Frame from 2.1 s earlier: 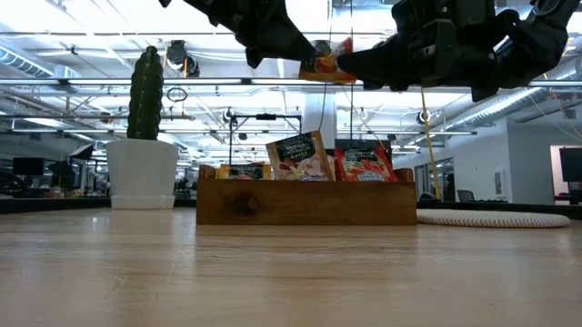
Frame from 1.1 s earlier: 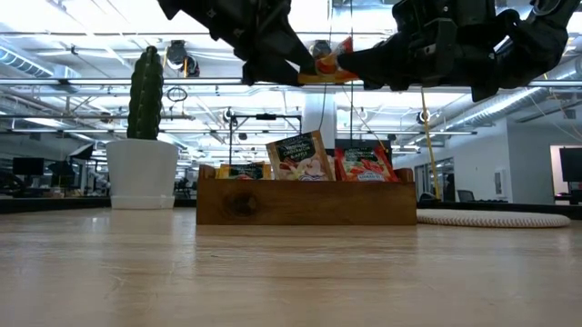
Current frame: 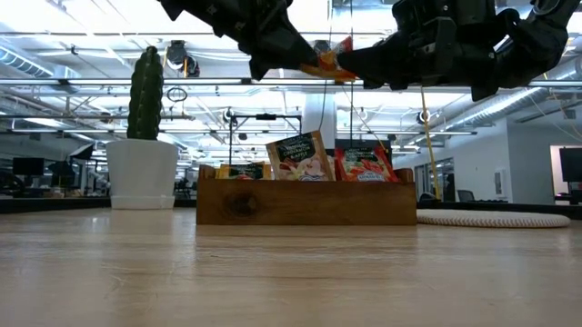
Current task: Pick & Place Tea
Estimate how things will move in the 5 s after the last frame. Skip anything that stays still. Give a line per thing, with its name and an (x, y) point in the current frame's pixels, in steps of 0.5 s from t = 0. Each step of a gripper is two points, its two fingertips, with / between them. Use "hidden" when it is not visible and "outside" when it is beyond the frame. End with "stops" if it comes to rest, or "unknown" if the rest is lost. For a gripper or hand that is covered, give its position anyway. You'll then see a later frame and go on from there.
orange-yellow tea packet: (329, 62) (298, 90) (267, 117) (236, 145) (247, 157) (248, 167) (248, 171) stops
robot's left gripper: (316, 65)/(317, 56) (290, 54)/(290, 54) (226, 103)/(226, 103) (217, 133)/(217, 133) (228, 149)/(228, 149) (229, 153)/(229, 153) (231, 137)/(230, 130) (214, 1)/outside (155, 44)/(150, 35) (140, 61)/(133, 51) (141, 68)/(137, 61)
robot's right gripper: (335, 61)/(334, 61) (335, 74)/(332, 77) (334, 74)/(332, 77) (334, 73)/(331, 76) (335, 75)/(332, 78) (335, 75)/(332, 78) (335, 74)/(332, 77) (386, 53)/(385, 55) (430, 70)/(429, 74) (435, 93)/(434, 96) (436, 107)/(435, 109)

